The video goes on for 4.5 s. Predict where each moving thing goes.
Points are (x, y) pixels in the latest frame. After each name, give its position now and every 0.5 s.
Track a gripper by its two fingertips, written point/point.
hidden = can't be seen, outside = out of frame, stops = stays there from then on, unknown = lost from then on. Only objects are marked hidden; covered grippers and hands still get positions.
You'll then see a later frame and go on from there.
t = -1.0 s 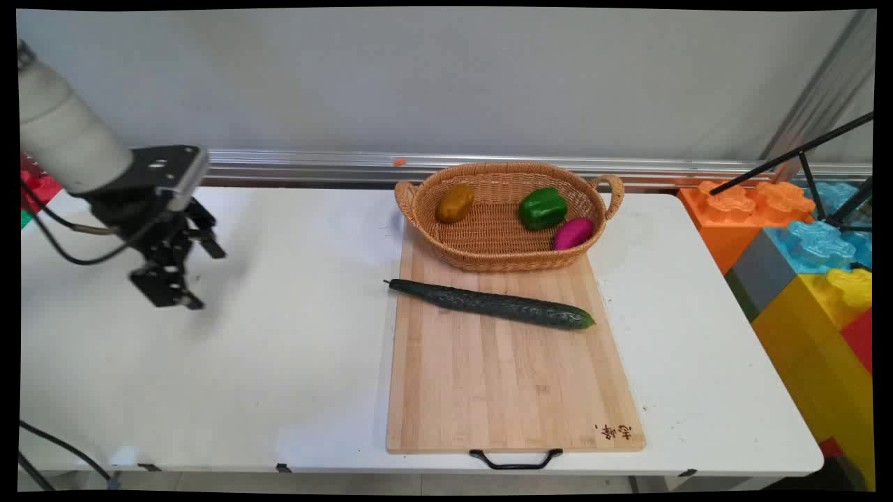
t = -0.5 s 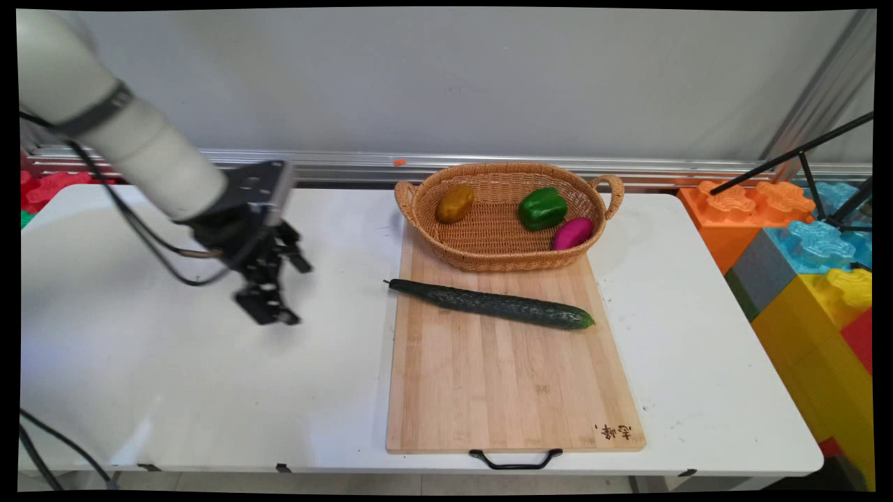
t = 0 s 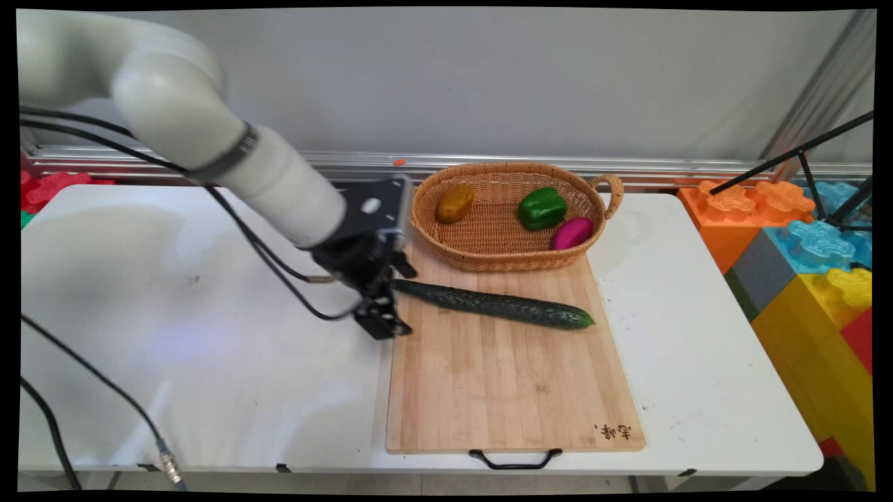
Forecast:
dark green cucumber: (493, 304) (493, 304) (493, 304) (492, 307) (491, 310) (496, 292) (505, 252) (515, 213) (513, 211) (509, 222)
black robot gripper: (413, 275)/(407, 332) (463, 279)/(469, 329) (484, 284)/(488, 335) (493, 296)/(493, 337) (496, 301)/(494, 327) (499, 284)/(498, 310) (507, 245)/(507, 269) (514, 206)/(515, 228) (515, 201)/(516, 222) (513, 209)/(515, 229)

